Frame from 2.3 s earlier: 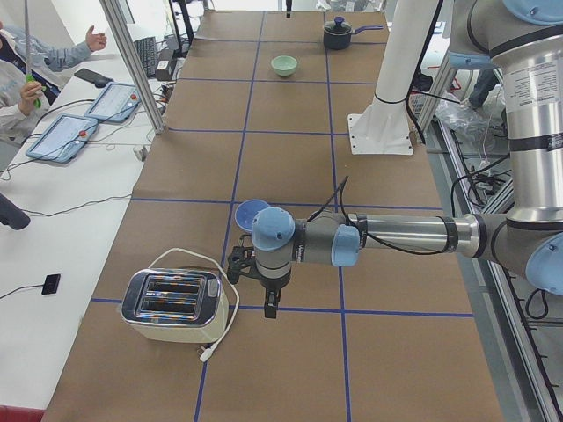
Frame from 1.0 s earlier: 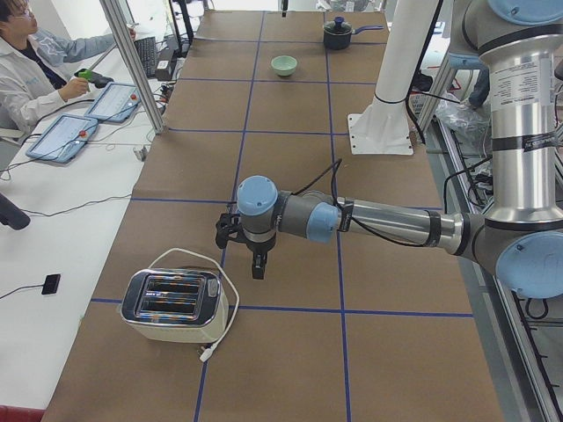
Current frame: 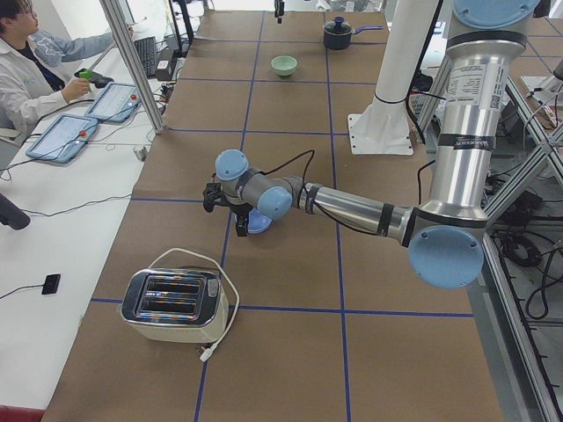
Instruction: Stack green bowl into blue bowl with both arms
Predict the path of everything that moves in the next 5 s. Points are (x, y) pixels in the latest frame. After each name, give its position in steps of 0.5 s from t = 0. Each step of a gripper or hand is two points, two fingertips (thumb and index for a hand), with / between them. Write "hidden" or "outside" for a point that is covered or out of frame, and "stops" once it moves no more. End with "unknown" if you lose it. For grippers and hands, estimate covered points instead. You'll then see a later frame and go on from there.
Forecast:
blue bowl: (252, 215) (252, 215) (252, 215) (252, 215) (252, 215) (252, 214) (252, 209) (252, 189) (253, 169) (255, 150) (261, 137)
left gripper: (241, 236)/(242, 231) (242, 237)/(243, 231) (244, 237)/(245, 231) (245, 237)/(246, 231) (246, 236)/(247, 231) (247, 234)/(248, 231) (247, 228)/(248, 226) (248, 206)/(249, 203) (249, 183)/(250, 180) (252, 162)/(252, 160) (262, 149)/(262, 147)
right gripper: (279, 24)/(279, 21) (281, 29)/(281, 26) (284, 34)/(284, 31) (287, 39)/(287, 36) (286, 44)/(286, 41) (285, 49)/(284, 45) (284, 53)/(283, 50) (284, 56)/(283, 53) stops
hand on the left: (85, 81)/(90, 84) (85, 80)/(89, 84) (85, 80)/(89, 83) (84, 79)/(89, 83) (84, 79)/(89, 83) (84, 79)/(89, 83) (84, 79)/(89, 83) (84, 79)/(89, 82) (84, 78)/(89, 82) (84, 76)/(88, 80) (81, 64)/(87, 69)

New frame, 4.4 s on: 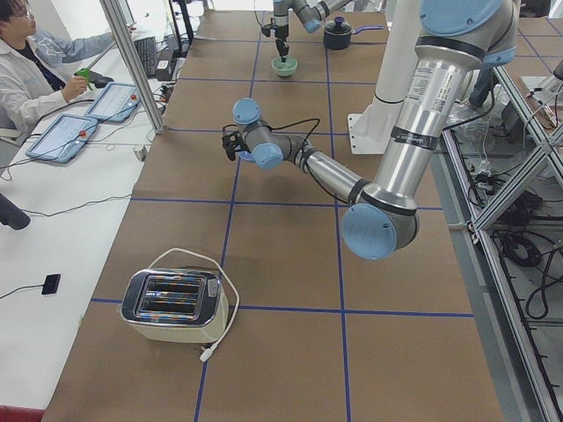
blue bowl: (253, 152) (260, 139) (267, 127) (272, 122) (274, 122) (274, 124) (274, 125) (274, 125) hidden hidden hidden
green bowl: (283, 65) (284, 65) (285, 64) (281, 60) (279, 61) (279, 66) (279, 73) (280, 86) (280, 98) (280, 106) hidden
left gripper: (250, 164)/(251, 162) (261, 152)/(261, 149) (271, 139)/(271, 136) (279, 133)/(277, 131) (281, 133)/(279, 131) (281, 134)/(278, 132) (279, 136)/(277, 133) (274, 139)/(272, 135) (270, 145)/(269, 141) (267, 151)/(267, 147) (267, 152)/(267, 148)
right gripper: (284, 62)/(283, 58) (283, 60)/(282, 57) (283, 59)/(282, 56) (278, 54)/(277, 52) (277, 56)/(276, 54) (277, 61)/(277, 58) (278, 68)/(278, 65) (278, 80)/(278, 77) (278, 90)/(278, 87) (278, 99)/(278, 97) (276, 103)/(276, 100)
hand on the left: (84, 78)/(89, 82) (81, 66)/(87, 71) (78, 54)/(85, 59) (42, 34)/(42, 27) (28, 27)/(25, 16) (28, 27)/(25, 16) (34, 28)/(32, 19) (60, 32)/(65, 35) (73, 51)/(79, 55) (81, 70)/(87, 72) (82, 72)/(88, 75)
hand on the right: (130, 25)/(135, 29) outside outside outside outside outside outside outside outside (110, 25)/(114, 32) outside

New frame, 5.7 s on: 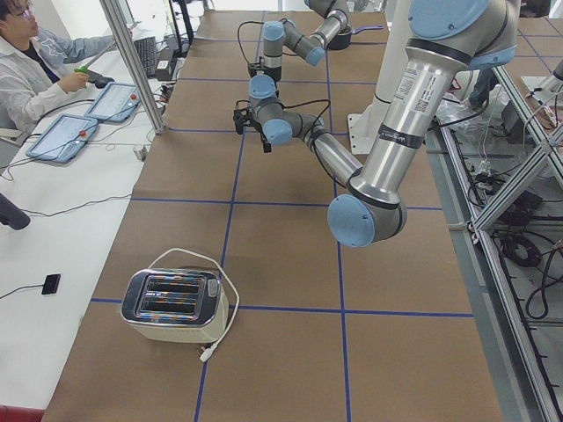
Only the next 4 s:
left gripper: (267, 153)/(267, 149) (265, 167)/(264, 162) (262, 183)/(262, 177) (259, 218)/(259, 212) (262, 253)/(262, 247) (267, 289)/(268, 282) (271, 309)/(272, 302) (273, 313)/(274, 305) (275, 316)/(276, 309)
right gripper: (274, 108)/(274, 105) (265, 78)/(265, 75) (258, 48)/(258, 45) (268, 34)/(268, 31) (278, 23)/(278, 19) (287, 12)/(287, 10) (292, 7)/(292, 4) outside outside

